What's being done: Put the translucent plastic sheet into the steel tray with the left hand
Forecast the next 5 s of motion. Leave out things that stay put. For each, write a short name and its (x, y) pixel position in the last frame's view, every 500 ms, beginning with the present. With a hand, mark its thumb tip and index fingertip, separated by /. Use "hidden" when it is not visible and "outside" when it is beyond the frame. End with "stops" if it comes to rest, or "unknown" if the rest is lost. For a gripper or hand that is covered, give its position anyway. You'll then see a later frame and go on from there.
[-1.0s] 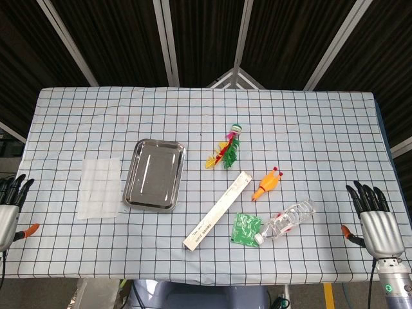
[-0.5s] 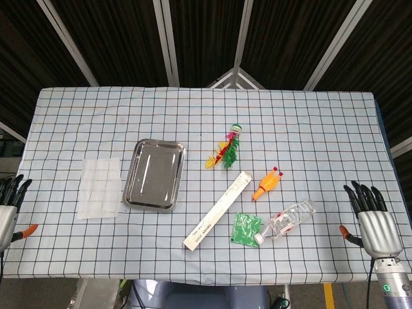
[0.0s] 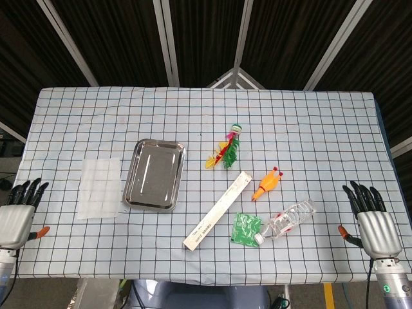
translucent plastic sheet: (100, 188) (100, 188) (100, 188) (100, 187) (100, 187) (100, 187) (100, 187) (100, 185) (102, 182) (102, 179) (102, 177)
left robot hand: (50, 227)/(48, 183) (84, 229)/(90, 189) (93, 225)/(102, 187) (98, 223)/(107, 187) (99, 222)/(106, 186) (98, 221)/(105, 185) (94, 219)/(100, 184) (93, 215)/(99, 184) (93, 210)/(96, 193) (92, 207)/(94, 198) (90, 196)/(92, 191)

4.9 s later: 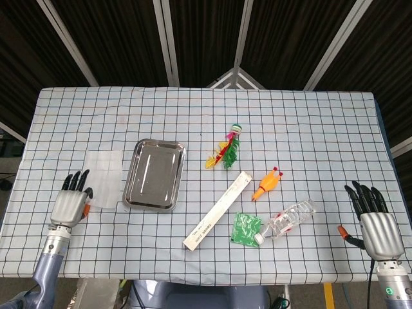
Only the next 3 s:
translucent plastic sheet: (102, 178) (104, 169) (134, 159) (152, 161) (154, 173) stops
left robot hand: (89, 203)/(91, 198) (93, 167)/(93, 165) (124, 147)/(125, 145) (141, 151)/(142, 149) (140, 179)/(142, 177) (135, 199)/(142, 181) (126, 206)/(140, 177)

